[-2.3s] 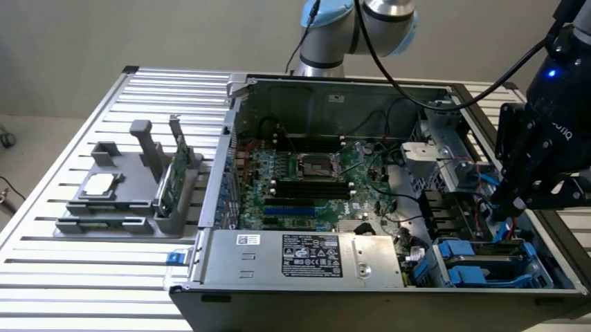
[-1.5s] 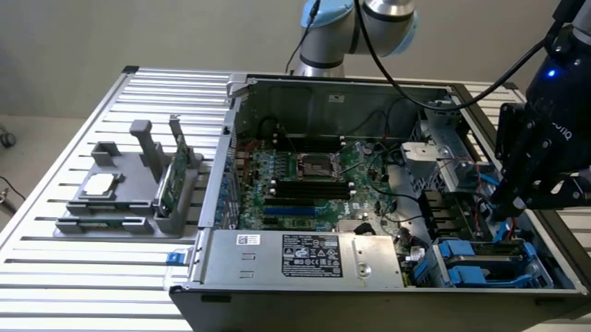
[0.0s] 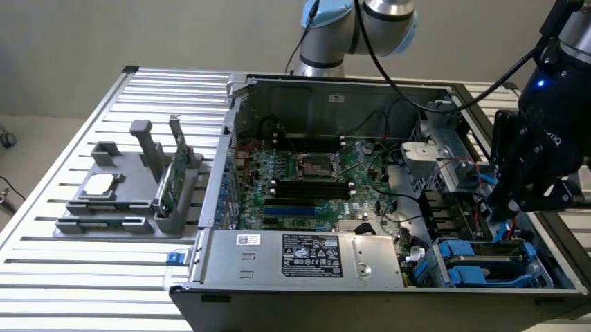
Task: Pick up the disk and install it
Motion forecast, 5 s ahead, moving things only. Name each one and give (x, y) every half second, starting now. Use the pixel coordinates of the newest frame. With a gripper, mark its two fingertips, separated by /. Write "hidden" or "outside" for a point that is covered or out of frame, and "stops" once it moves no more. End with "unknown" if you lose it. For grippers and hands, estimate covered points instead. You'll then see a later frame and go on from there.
gripper: (507, 223)/(500, 212) (505, 226)/(498, 215) (504, 228)/(498, 217) (501, 226)/(498, 221) (500, 228)/(497, 223) (499, 233)/(496, 228) (500, 240)/(497, 235) (499, 245)/(496, 240) stops

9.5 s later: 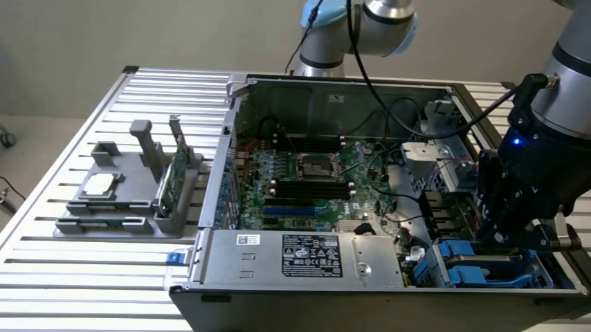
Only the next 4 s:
gripper: (493, 248)/(490, 243) (493, 249)/(490, 244) (493, 250)/(490, 245) (493, 250)/(490, 245) (493, 251)/(489, 245) (495, 253)/(489, 242) (498, 250)/(492, 239) (488, 249)/(482, 237) (485, 246)/(479, 234)

